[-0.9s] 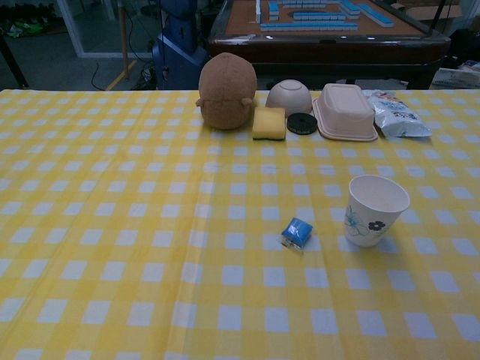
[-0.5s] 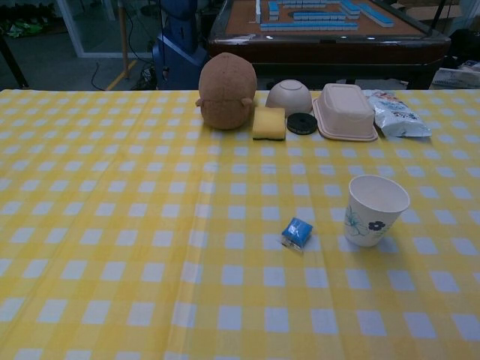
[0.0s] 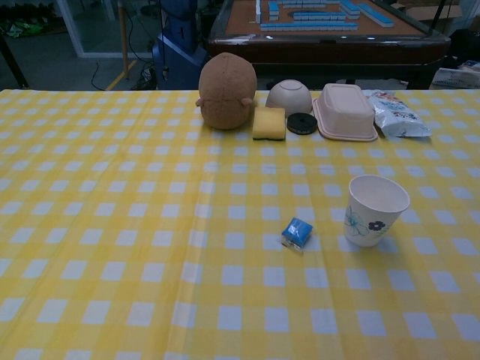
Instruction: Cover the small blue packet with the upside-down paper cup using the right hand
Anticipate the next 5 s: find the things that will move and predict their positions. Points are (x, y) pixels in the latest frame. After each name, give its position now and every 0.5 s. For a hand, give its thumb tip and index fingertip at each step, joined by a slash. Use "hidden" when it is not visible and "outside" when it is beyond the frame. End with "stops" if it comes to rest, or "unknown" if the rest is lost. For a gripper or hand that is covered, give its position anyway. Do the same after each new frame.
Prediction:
white floral paper cup: (374, 209) (374, 209) (374, 209) (375, 210) (373, 203) (379, 189) (386, 199) (379, 197) (361, 187) (355, 183) (356, 184)
gray robot hand: outside outside (408, 226)/(349, 164) (380, 227)/(348, 186) (367, 214)/(365, 184) (383, 191)/(385, 167) (397, 196)/(387, 176) (411, 190)/(377, 139) (419, 185)/(387, 144) (381, 182)/(349, 147) (367, 197)/(332, 166)

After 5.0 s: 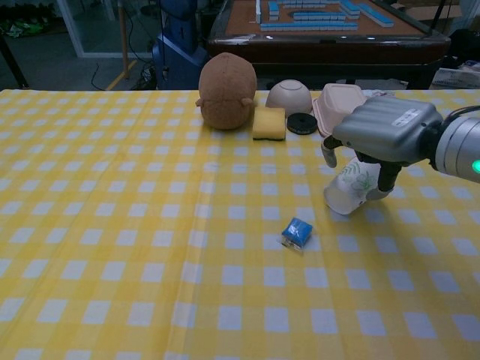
white floral paper cup: (356, 184) (356, 184) (342, 178) (306, 174) (301, 191) (297, 208) (292, 218) (295, 220) stops
gray robot hand: (367, 197)/(332, 166) (361, 204)/(329, 176) (344, 198)/(327, 169) (306, 185)/(298, 147) (303, 196)/(297, 159) (299, 211)/(293, 177) (301, 222)/(285, 182) (330, 214)/(299, 166) (435, 195)/(405, 143) outside outside

